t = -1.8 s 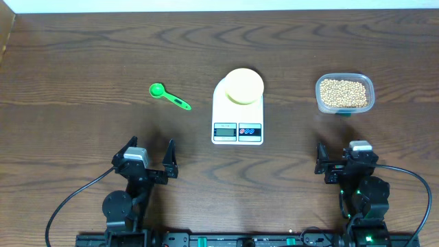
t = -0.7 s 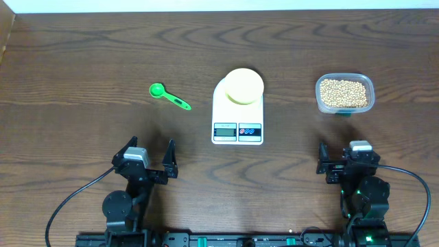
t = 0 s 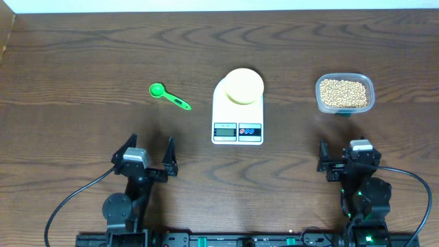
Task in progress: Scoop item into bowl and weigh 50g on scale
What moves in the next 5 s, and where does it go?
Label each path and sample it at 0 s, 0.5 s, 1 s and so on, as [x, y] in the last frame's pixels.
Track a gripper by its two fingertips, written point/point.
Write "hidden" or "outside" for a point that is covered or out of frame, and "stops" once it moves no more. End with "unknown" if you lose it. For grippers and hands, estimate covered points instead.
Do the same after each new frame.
green measuring scoop: [168, 96] [168, 96] [168, 96] [168, 96] [168, 96] [168, 96] [168, 96] [169, 96] [166, 95] [175, 73] [191, 51]
robot's left gripper: [136, 135]/[171, 139] [122, 114]/[164, 123] [89, 45]/[133, 43] [111, 73]/[146, 72] [132, 91]/[162, 90] [131, 89]/[158, 88] [137, 89]/[152, 88] [138, 91]/[151, 90] [145, 91]/[146, 91] [159, 86]/[160, 86] [177, 49]/[177, 49]
robot's right gripper: [322, 141]/[359, 139] [337, 112]/[388, 100] [336, 51]/[385, 41] [307, 55]/[343, 50] [282, 59]/[312, 55] [266, 66]/[295, 60] [266, 67]/[294, 61] [267, 67]/[295, 61] [267, 66]/[296, 62] [268, 60]/[297, 56] [257, 46]/[284, 44]

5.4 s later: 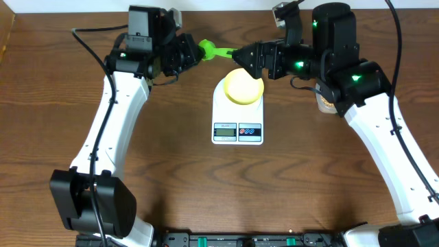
green measuring scoop: [220, 51] [232, 51] [235, 51] [236, 51] [262, 50] [293, 48] hidden hidden hidden hidden hidden
robot's left gripper: [204, 51]/[204, 51] [215, 49]/[216, 49] [220, 50]/[221, 50] [220, 50]/[222, 50] [213, 59]/[225, 59] [234, 110]/[248, 119] [248, 124]/[260, 133] [251, 127]/[262, 138] [245, 132]/[257, 142] [241, 127]/[255, 138] [231, 102]/[257, 119]
robot's right gripper: [235, 55]/[258, 50] [235, 55]/[252, 53] [239, 55]/[246, 54] [243, 54]/[243, 54] [262, 51]/[262, 51] [313, 54]/[313, 54] [337, 66]/[337, 66] [337, 72]/[337, 72] stops

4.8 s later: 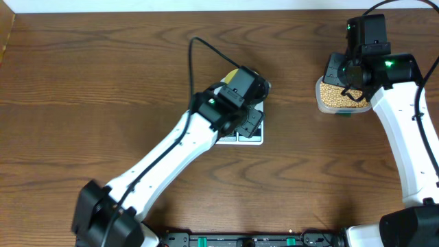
robot's left gripper: [238, 107]/[256, 119] [222, 111]/[251, 130] [220, 113]/[249, 133] [212, 109]/[243, 129] [199, 110]/[231, 126] [198, 113]/[231, 133] [197, 113]/[230, 134] [197, 112]/[231, 133] [197, 112]/[230, 133] [197, 112]/[231, 133] [198, 108]/[231, 129]
robot's right gripper: [337, 73]/[337, 73] [338, 74]/[338, 74] [343, 78]/[343, 78] [345, 85]/[345, 85] [355, 87]/[355, 87] [367, 91]/[367, 91] [365, 90]/[365, 90] [353, 94]/[353, 94] [344, 96]/[344, 96] [355, 95]/[355, 95] [348, 93]/[348, 93]

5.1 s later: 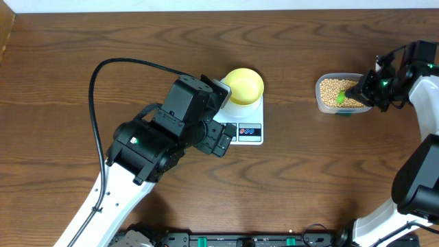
green measuring scoop: [347, 95] [350, 91] [346, 81] [341, 71] [306, 60] [272, 57] [263, 61] [259, 67] [256, 73] [253, 73] [251, 72]
robot's right gripper: [348, 93]/[348, 93] [355, 90]/[355, 90] [370, 88]/[370, 88] [363, 74]/[363, 74] [314, 62]/[314, 62] [282, 57]/[282, 57] [262, 63]/[262, 63] [257, 72]/[257, 72] [258, 79]/[258, 79] [259, 77]/[259, 77] [252, 76]/[252, 76]

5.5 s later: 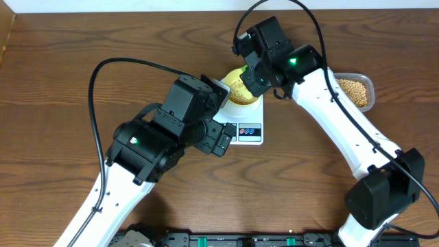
green measuring scoop: [249, 70] [278, 55] [342, 69] [355, 90] [351, 96] [346, 98] [345, 99] [347, 99] [348, 97] [347, 94] [353, 90]
robot's right gripper: [253, 76]/[253, 76] [269, 59]/[269, 59] [352, 68]/[352, 68] [353, 87]/[353, 87] [346, 95]/[346, 95] [348, 95]/[348, 95] [341, 96]/[341, 96] [353, 96]/[353, 96] [351, 97]/[351, 97] [352, 94]/[352, 94] [368, 93]/[368, 93]

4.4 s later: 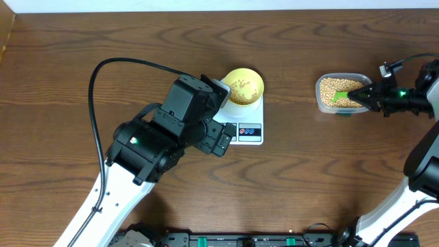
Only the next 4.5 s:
green measuring scoop: [344, 95] [358, 92] [334, 83] [311, 73] [285, 62] [267, 52] [267, 55] [262, 69] [258, 81] [261, 82]
robot's right gripper: [350, 95]/[350, 95] [368, 94]/[368, 94] [369, 86]/[369, 86] [335, 75]/[335, 75] [293, 60]/[293, 60] [276, 53]/[276, 53] [275, 52]/[275, 52] [262, 66]/[262, 66] [266, 82]/[266, 82] [270, 77]/[270, 77]

